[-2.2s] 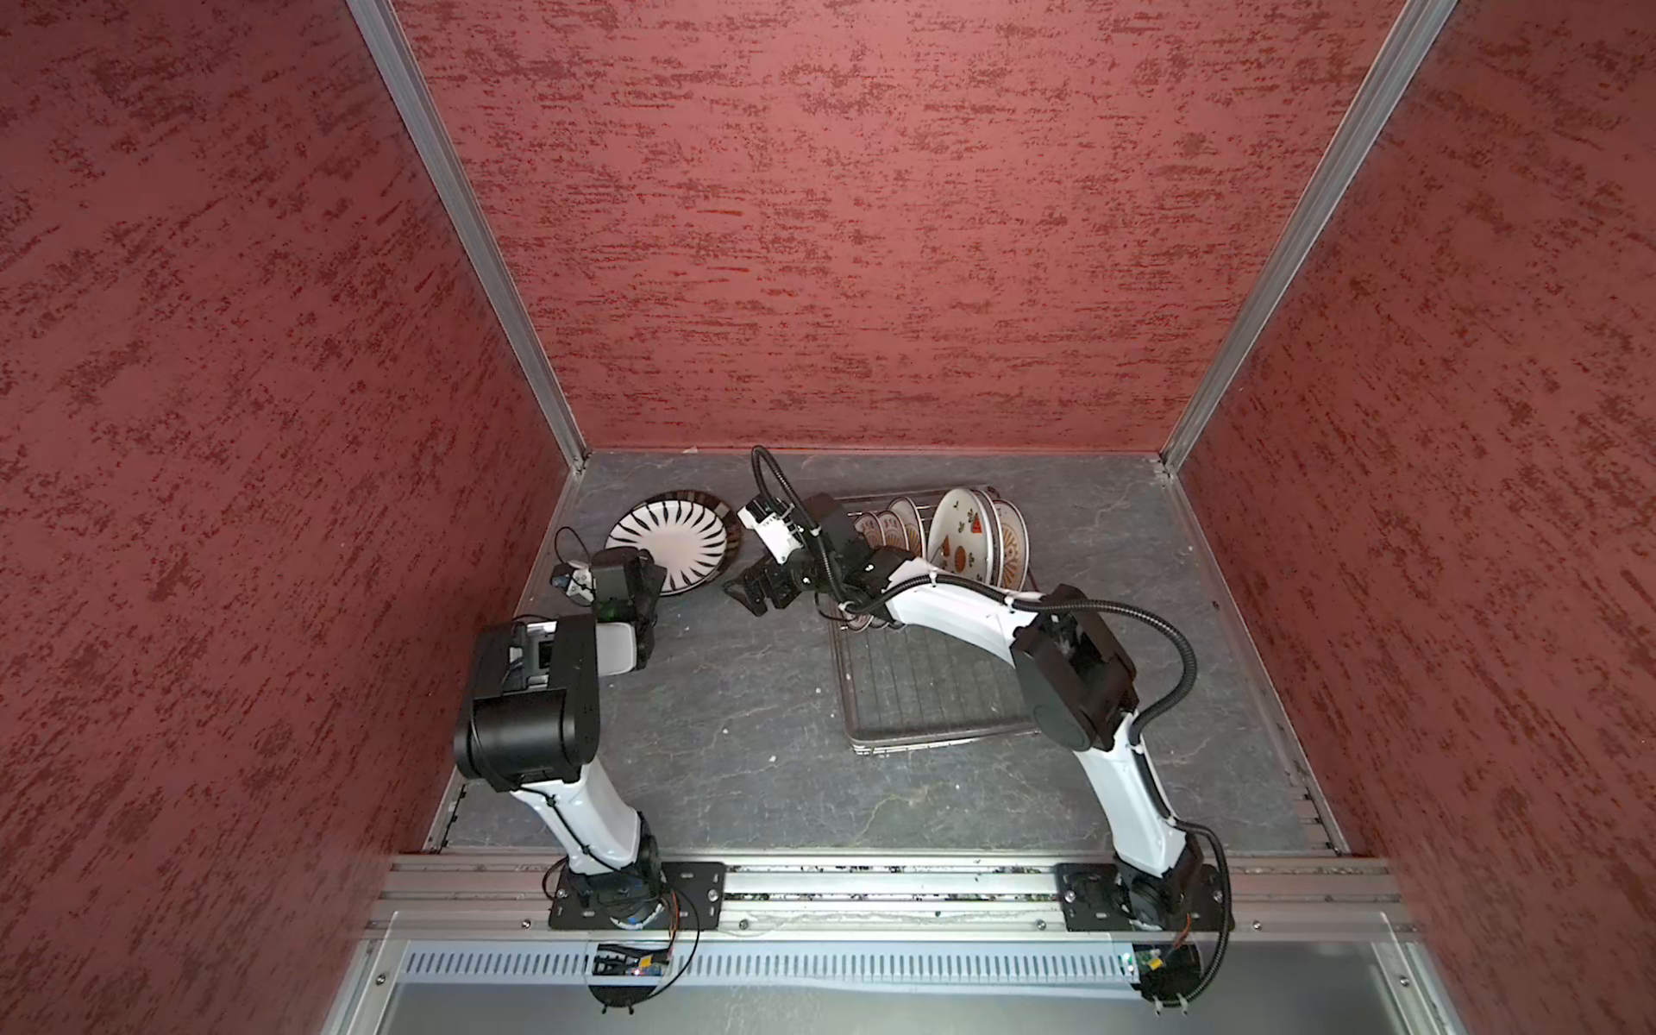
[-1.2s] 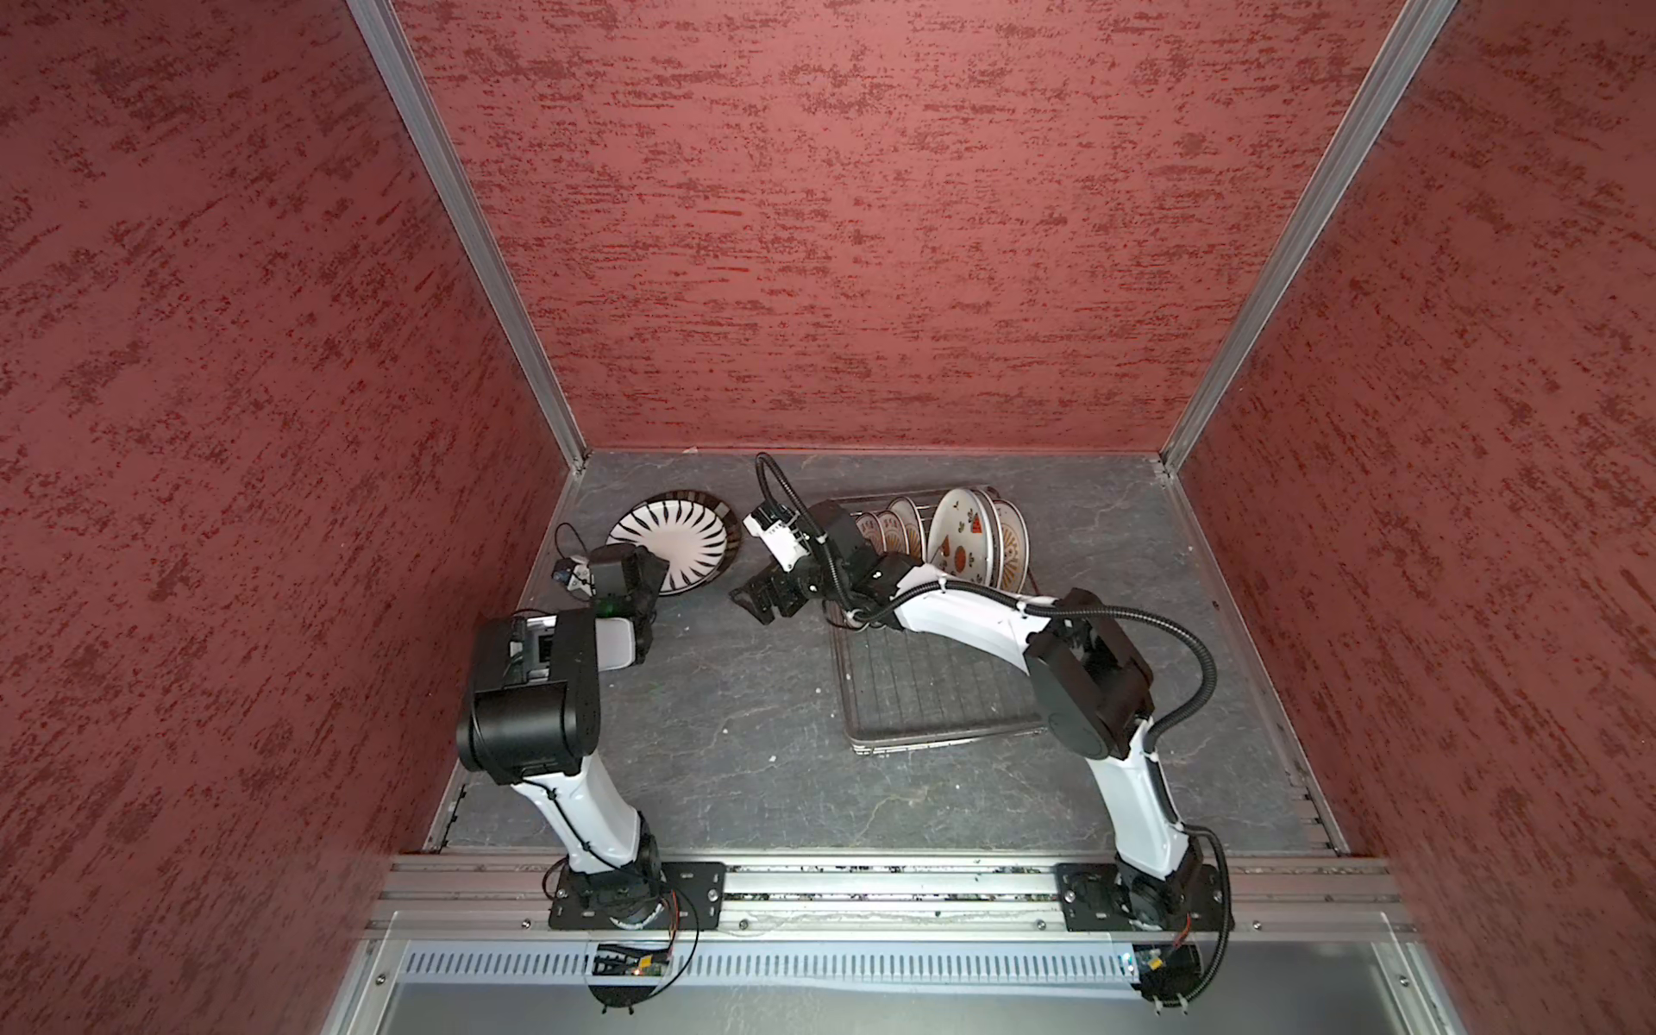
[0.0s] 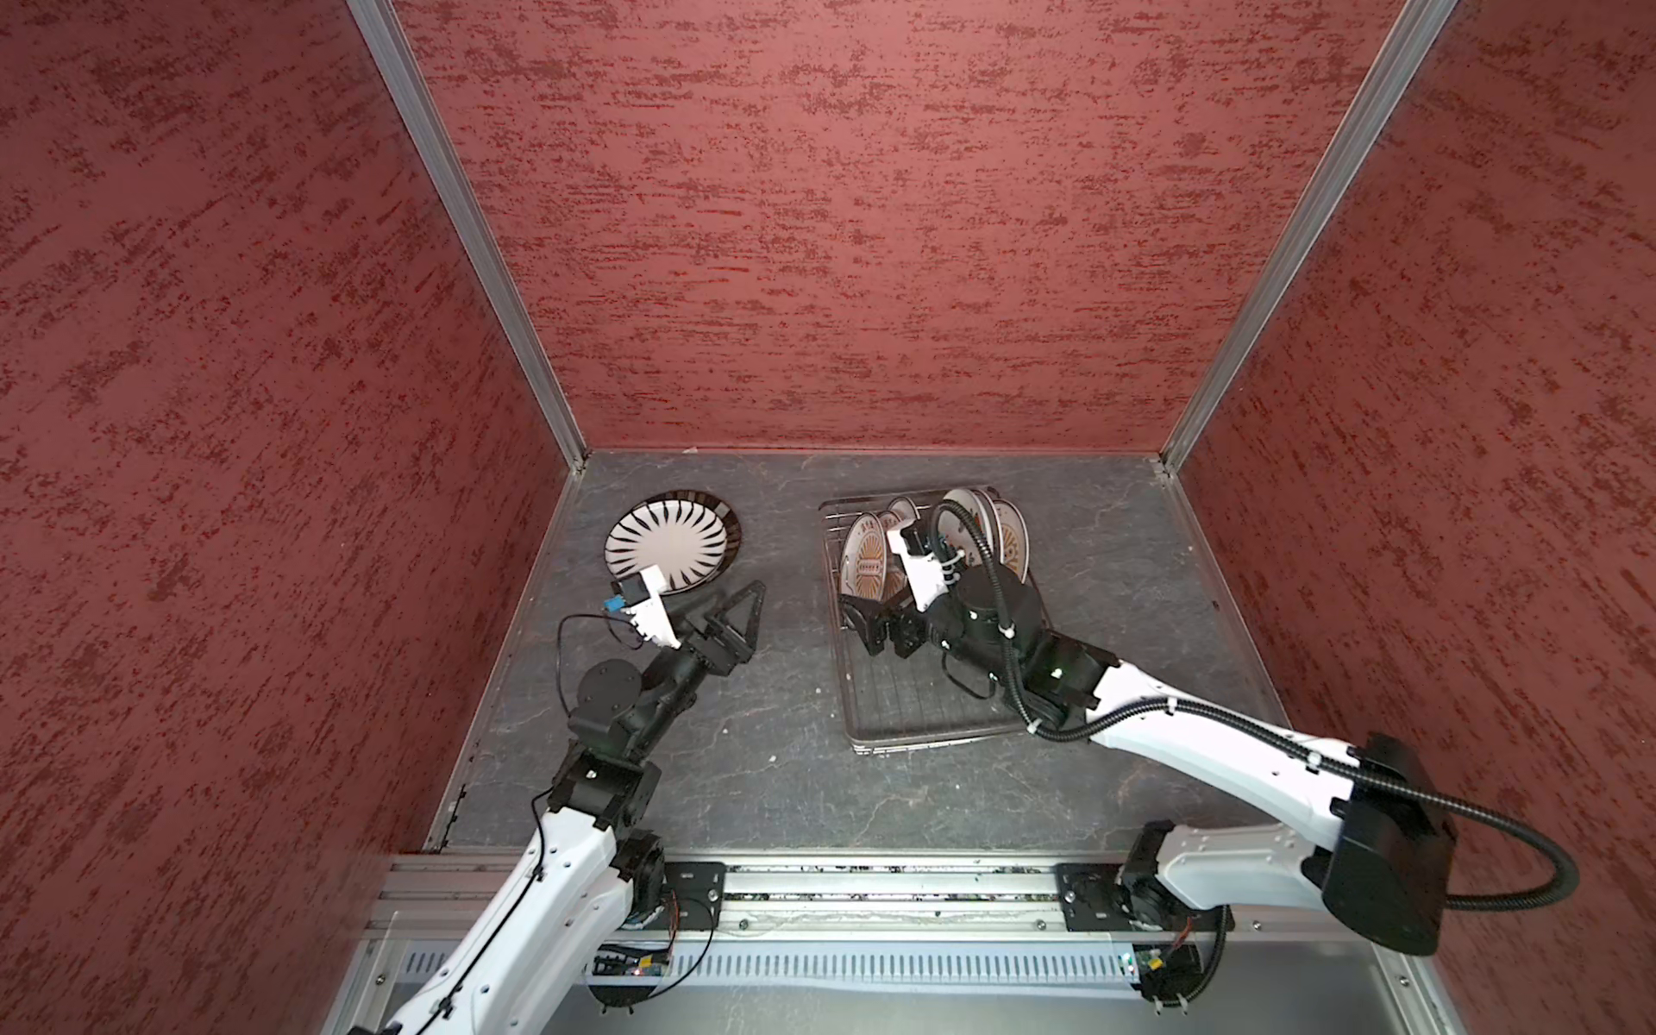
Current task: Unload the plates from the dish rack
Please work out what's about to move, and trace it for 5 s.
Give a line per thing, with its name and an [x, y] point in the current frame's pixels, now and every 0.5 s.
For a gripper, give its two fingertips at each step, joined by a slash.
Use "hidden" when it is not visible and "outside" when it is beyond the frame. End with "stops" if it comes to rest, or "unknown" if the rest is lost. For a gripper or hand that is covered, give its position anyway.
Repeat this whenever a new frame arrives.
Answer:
robot's left gripper: [728, 590]/[763, 587] [824, 620]/[858, 642] [869, 593]/[903, 618] [873, 598]/[909, 620] [877, 601]/[914, 621] [874, 590]/[913, 610] [875, 591]/[915, 612] [868, 593]/[909, 613] stops
robot's right gripper: [839, 598]/[893, 560] [928, 542]/[990, 533] [968, 526]/[1004, 525] [970, 530]/[990, 529] [974, 524]/[989, 524] [982, 524]/[999, 525] [979, 526]/[995, 526] [974, 536]/[987, 536] [961, 536]/[976, 536] stops

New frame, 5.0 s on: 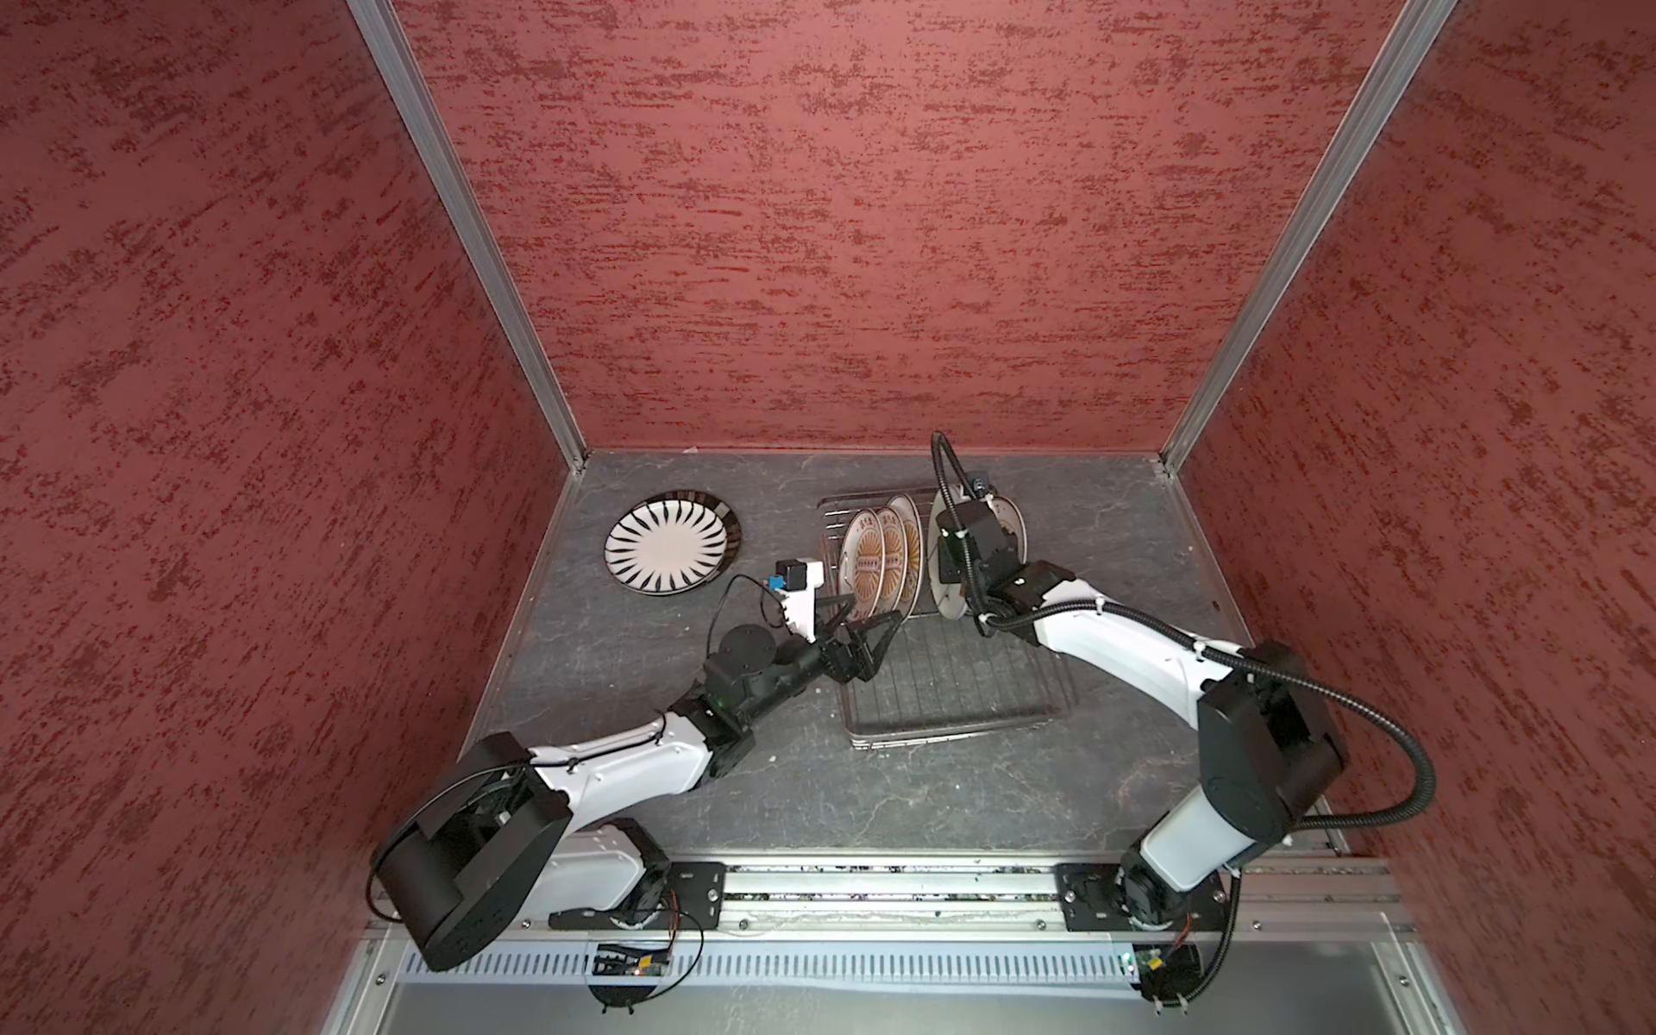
white watermelon-pattern plate: [950, 551] [963, 547] [976, 543] [984, 546] [986, 559] [913, 590] [876, 599] [872, 597] [875, 597] [831, 585] [757, 565]
robot's left gripper: [857, 598]/[899, 615] [850, 596]/[894, 613] [847, 597]/[890, 614] [843, 601]/[885, 619] [828, 598]/[863, 618] [832, 604]/[856, 628] [831, 611]/[847, 628] [834, 611]/[838, 613] [838, 614]/[841, 615] [816, 608]/[819, 608] [737, 585]/[740, 584]
robot's right gripper: [964, 535]/[973, 535] [977, 519]/[987, 519] [991, 530]/[1000, 530] [1005, 542]/[1014, 542] [1013, 554]/[1021, 553] [951, 577]/[956, 574] [913, 580]/[917, 577] [907, 577]/[911, 574] [886, 585]/[918, 563] [904, 581]/[941, 554] [877, 605]/[913, 568]

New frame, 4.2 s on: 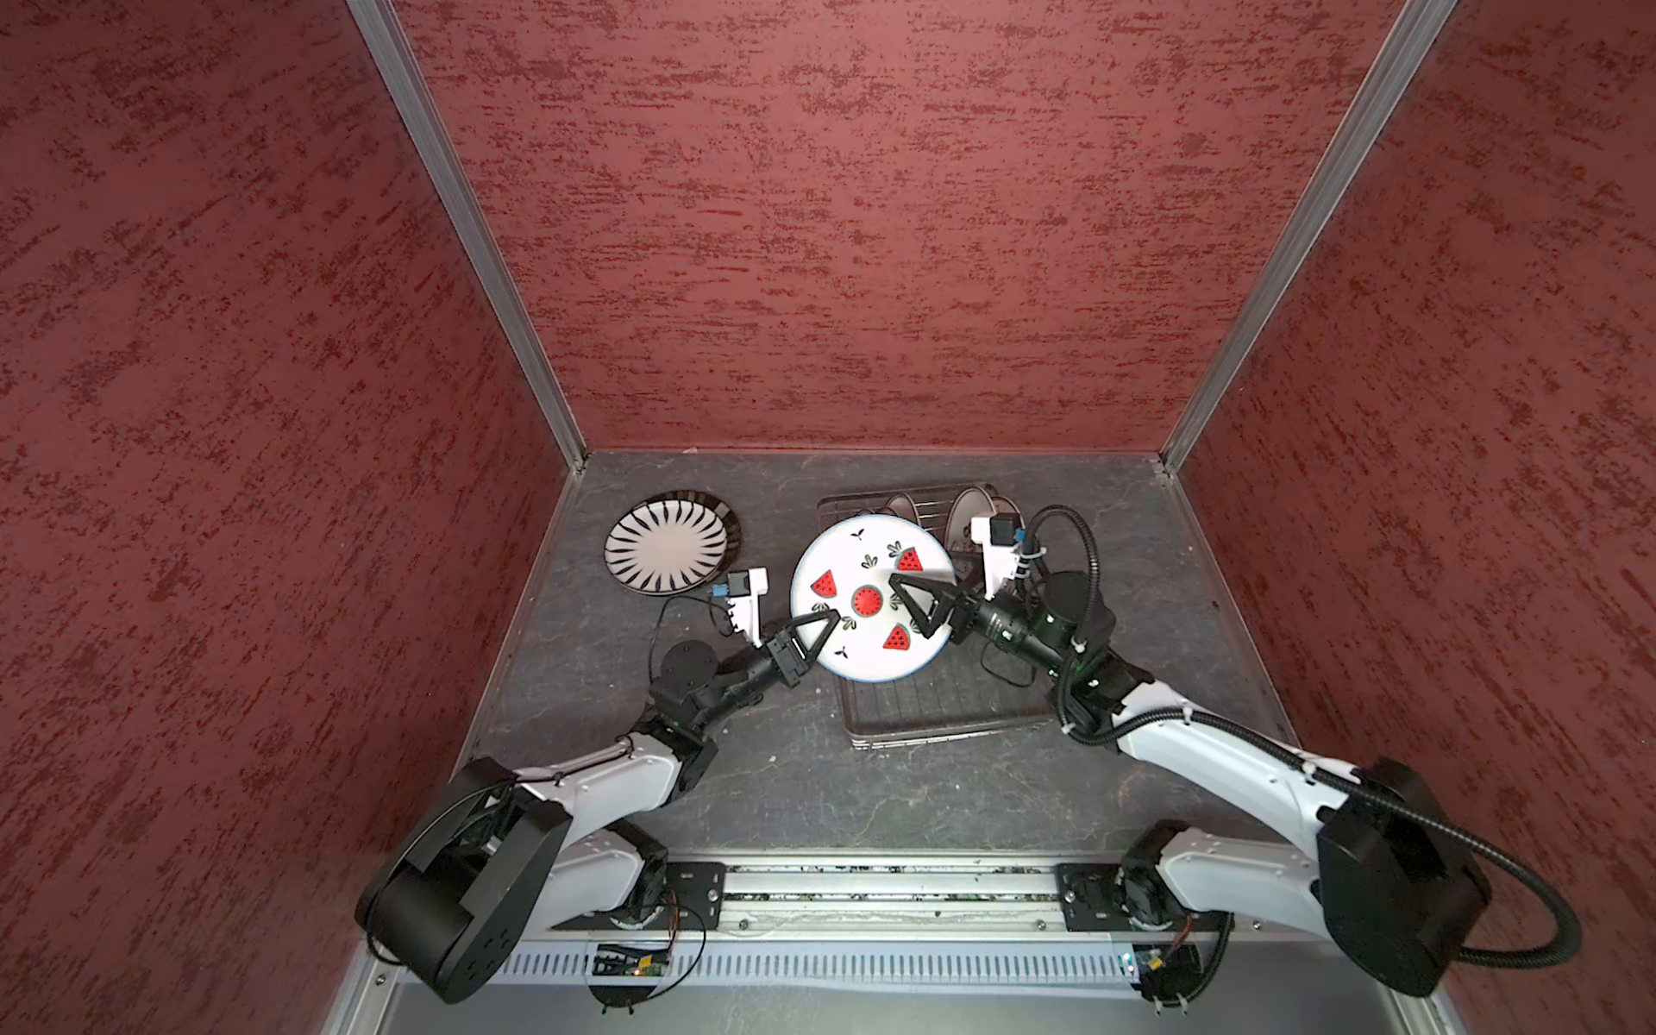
white watermelon-pattern plate: [875, 598] [801, 577] [728, 557] [683, 550] [669, 547] stops
robot's left gripper: [834, 613]/[837, 613] [783, 597]/[786, 597] [705, 582]/[708, 579] [667, 588]/[669, 583] [646, 573]/[648, 568] [649, 570]/[650, 564] [650, 568]/[652, 559] [650, 575]/[654, 556] [636, 584]/[643, 562] stops
robot's right gripper: [890, 579]/[926, 555] [906, 586]/[944, 557] [838, 605]/[875, 566] [775, 596]/[822, 562] [762, 594]/[811, 565] stops

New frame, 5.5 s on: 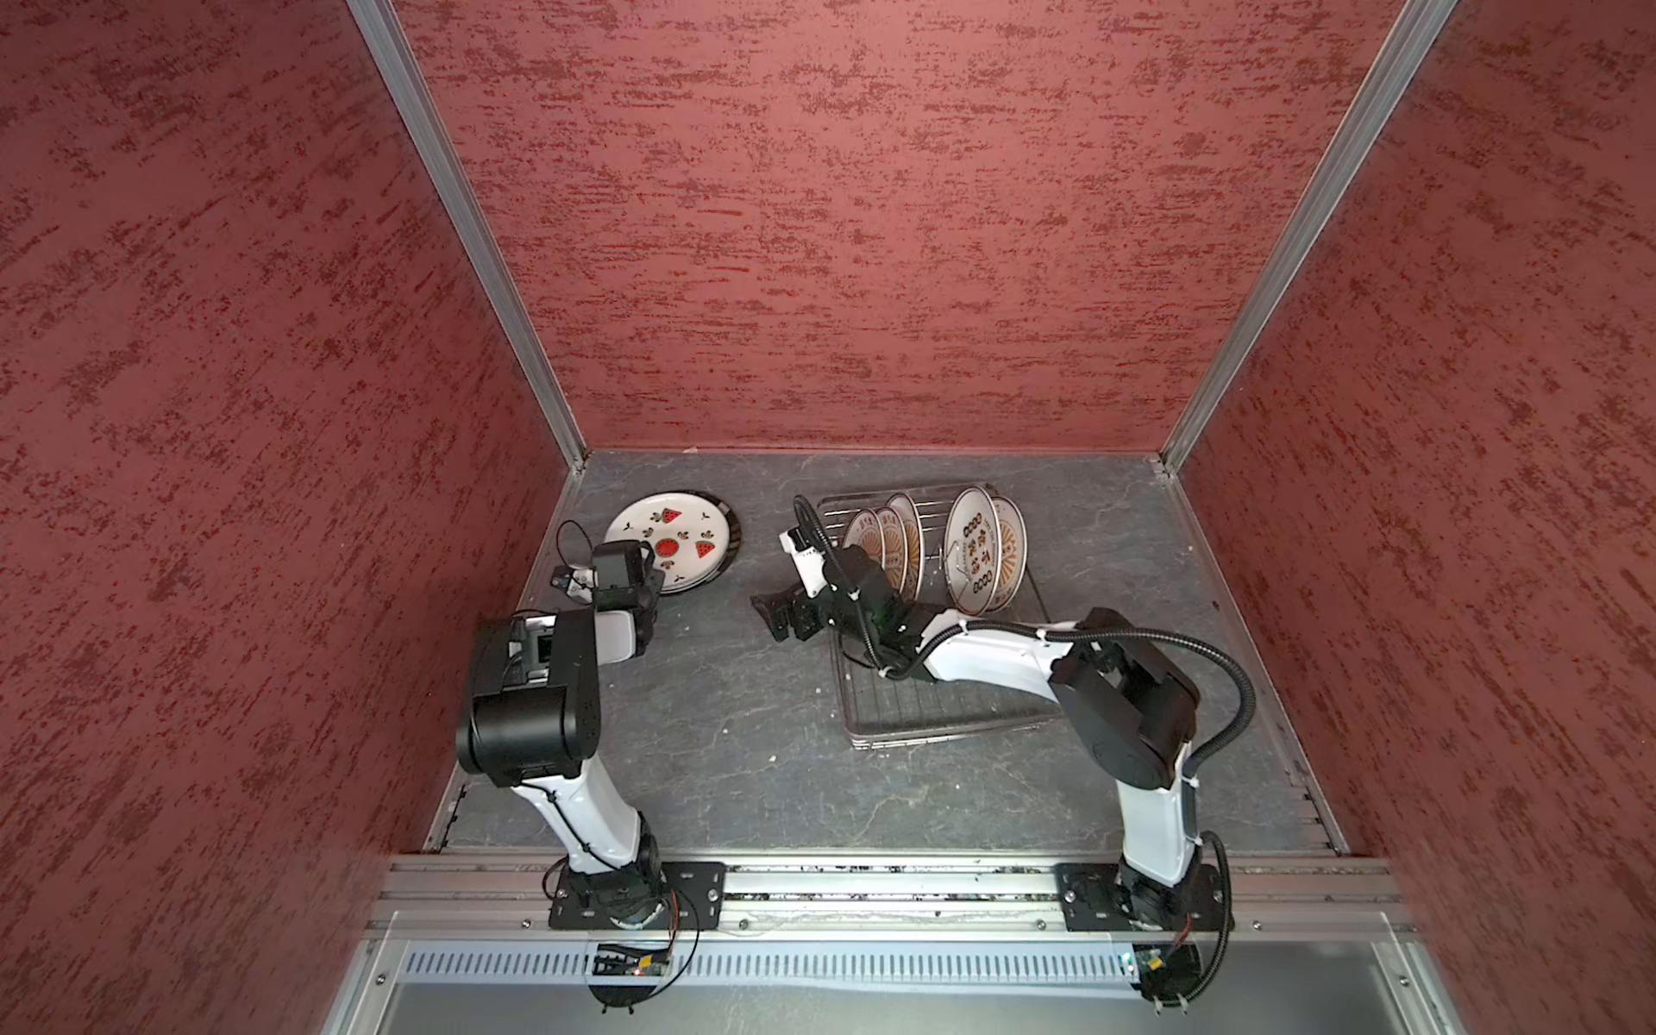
robot's left gripper: [637, 589]/[643, 574] [642, 583]/[648, 566] [632, 586]/[645, 552] [622, 586]/[646, 537] [663, 567]/[701, 550] [777, 594]/[809, 611] [839, 608]/[875, 628] [836, 599]/[875, 616] [838, 602]/[878, 619] [835, 603]/[876, 618] [809, 602]/[852, 613]
robot's right gripper: [753, 600]/[800, 570] [753, 601]/[800, 571] [751, 604]/[797, 572] [756, 604]/[804, 560] [841, 603]/[897, 562] [915, 565]/[975, 540] [953, 538]/[1006, 532] [939, 530]/[980, 526] [917, 544]/[944, 540] [909, 538]/[926, 536] [916, 540]/[925, 539]

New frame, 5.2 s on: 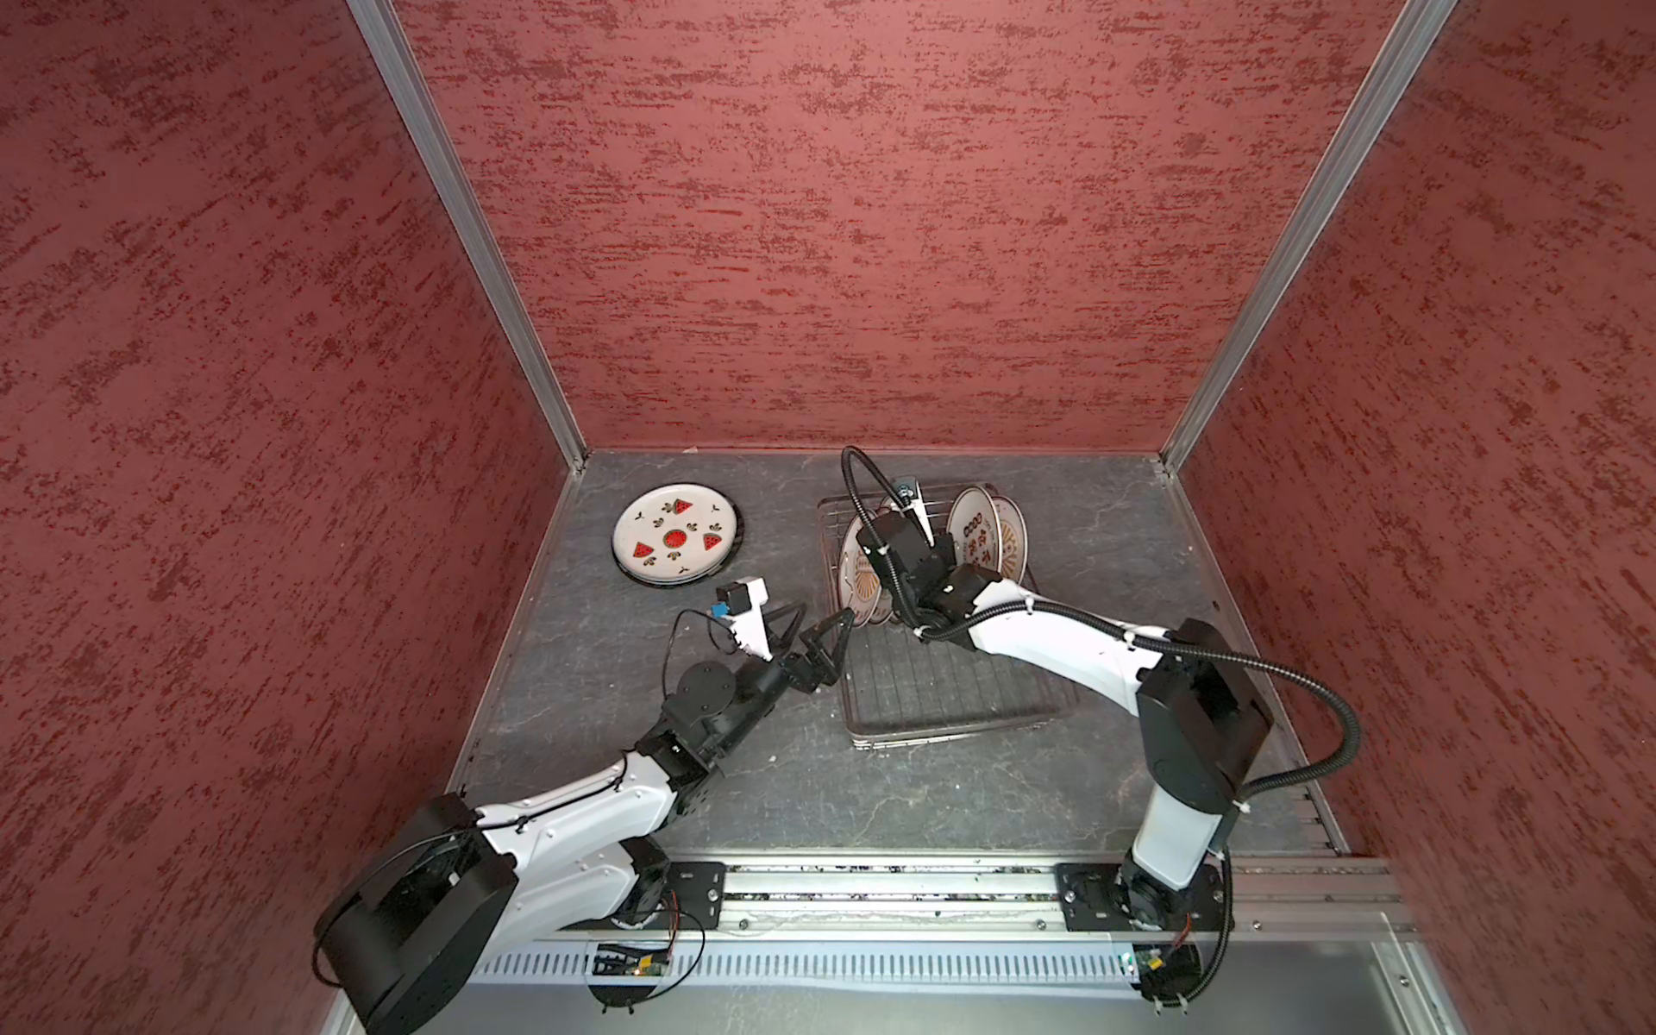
white plate with orange sunburst: [898, 556] [897, 554] [909, 546] [936, 540] [950, 549] [933, 578] [922, 598] [924, 599] [924, 597] [911, 593] [850, 569]
robot's left gripper: [807, 603]/[851, 613] [804, 603]/[847, 612] [803, 605]/[847, 614] [805, 606]/[849, 616] [821, 613]/[861, 628] [836, 619]/[870, 643] [857, 624]/[876, 638] [878, 622]/[881, 623] [883, 620]/[885, 621] [874, 617]/[876, 618] [812, 597]/[814, 597]
robot's right gripper: [913, 532]/[920, 531] [916, 522]/[920, 521] [940, 503]/[945, 503] [965, 516]/[970, 515] [1011, 531]/[1016, 531] [1005, 552]/[1009, 551] [975, 573]/[977, 572] [976, 572]/[978, 571] [966, 575]/[974, 571] [949, 588]/[979, 569] [940, 598]/[971, 571]

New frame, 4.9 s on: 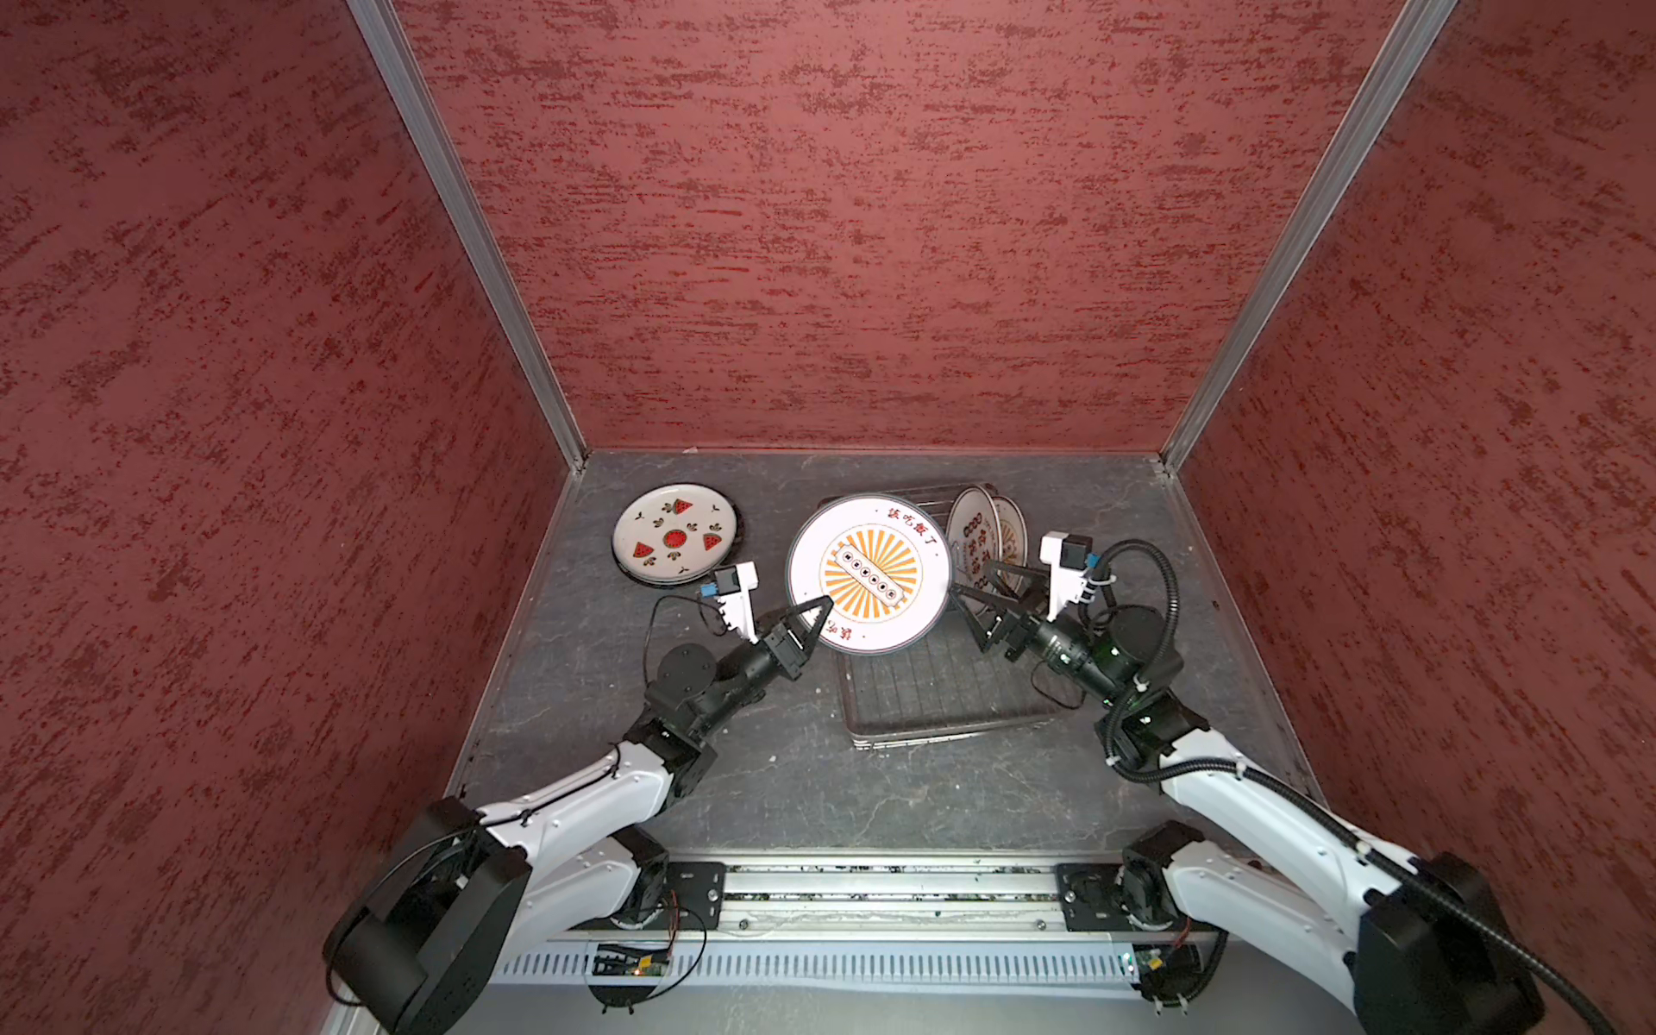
white plate with orange sunburst: [869, 572] [798, 561] [745, 574] [732, 596] [727, 611] [727, 624] stops
robot's left gripper: [828, 600]/[830, 600] [766, 593]/[768, 593] [720, 616]/[721, 614] [711, 639]/[712, 636] [710, 653]/[711, 650] [713, 661]/[714, 658] [717, 665]/[718, 661] [712, 667]/[717, 650] [702, 679]/[715, 633] [681, 678]/[695, 623] [686, 651]/[723, 613]
robot's right gripper: [949, 590]/[980, 567] [902, 616]/[936, 579] [842, 610]/[881, 569] [797, 600]/[842, 562] [767, 604]/[813, 568] [760, 609]/[806, 574] [761, 610]/[809, 576] [763, 612]/[810, 578] [763, 611]/[811, 577] [773, 614]/[820, 579] [810, 597]/[860, 558]

